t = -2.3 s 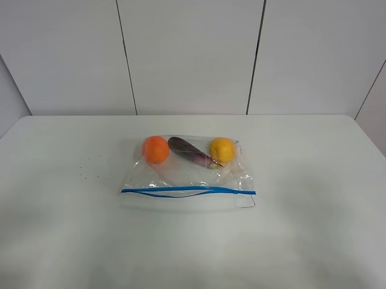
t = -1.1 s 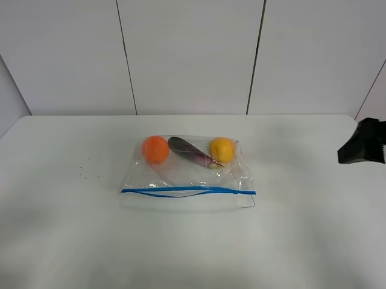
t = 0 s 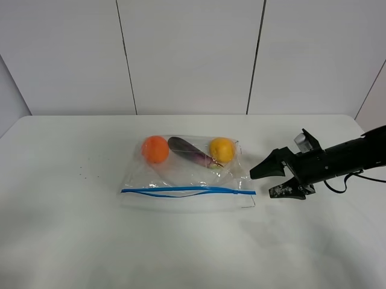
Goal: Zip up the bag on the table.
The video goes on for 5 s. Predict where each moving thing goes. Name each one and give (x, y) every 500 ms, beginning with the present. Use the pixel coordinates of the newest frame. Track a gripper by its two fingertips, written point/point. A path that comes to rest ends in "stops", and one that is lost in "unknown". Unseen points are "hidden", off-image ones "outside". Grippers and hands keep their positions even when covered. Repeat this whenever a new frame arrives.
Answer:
clear bag with blue zipper: (188, 167) (188, 167) (188, 167) (188, 167) (188, 167) (188, 166) (187, 164) (187, 157) (188, 149) (188, 144) (188, 144)
orange: (155, 149) (155, 149) (155, 149) (155, 149) (155, 149) (155, 149) (156, 147) (159, 144) (163, 141) stops
yellow pear: (222, 150) (222, 150) (222, 150) (222, 150) (222, 150) (222, 150) (222, 150) (224, 150) (227, 150) stops
right gripper: (250, 175)/(270, 193) (243, 174)/(262, 191) (237, 174)/(254, 189) (234, 175)/(246, 187) (234, 176)/(243, 186) (235, 177)/(241, 185) (237, 179)/(239, 184) (237, 166)/(239, 171) (237, 152)/(238, 156) (237, 144)/(238, 148) (237, 143)/(238, 147)

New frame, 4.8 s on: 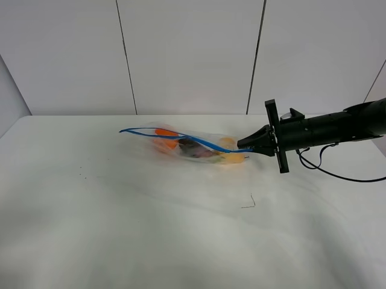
left gripper: outside outside outside outside outside outside (184, 114)/(190, 151) (196, 121)/(204, 157) (209, 129)/(218, 164) (222, 136)/(229, 168) (236, 143)/(239, 172)

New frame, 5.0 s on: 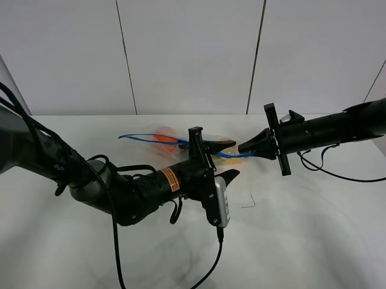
left gripper: (236, 143)/(239, 172) (236, 148)/(238, 167) (236, 153)/(237, 162) (232, 156)/(234, 161) (209, 158)/(210, 163) (179, 155)/(181, 159) (154, 150)/(155, 154) (132, 144)/(134, 149) (124, 144)/(128, 149) (116, 147)/(127, 155) (115, 149)/(128, 164)

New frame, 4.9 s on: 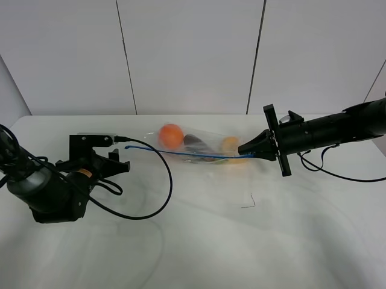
left gripper: (116, 150)/(130, 166) (108, 143)/(118, 156) (87, 153)/(97, 166) (81, 142)/(77, 167) (40, 143)/(27, 177) outside outside outside outside outside outside

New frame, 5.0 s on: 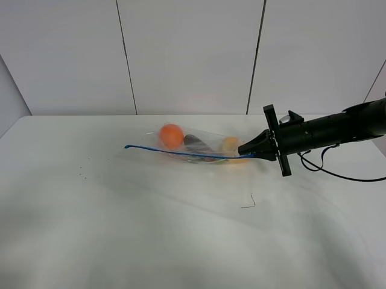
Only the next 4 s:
clear bag with blue zipper: (193, 146) (192, 164) (192, 168) stops
purple eggplant: (200, 148) (201, 154) stops
yellow pear: (233, 150) (232, 156) (233, 158) stops
right gripper: (238, 148)/(239, 152) (236, 146)/(252, 176) (271, 143)/(300, 157) (300, 146)/(339, 150) (317, 167)/(355, 171) (334, 188)/(371, 191) (356, 210)/(385, 215) outside outside

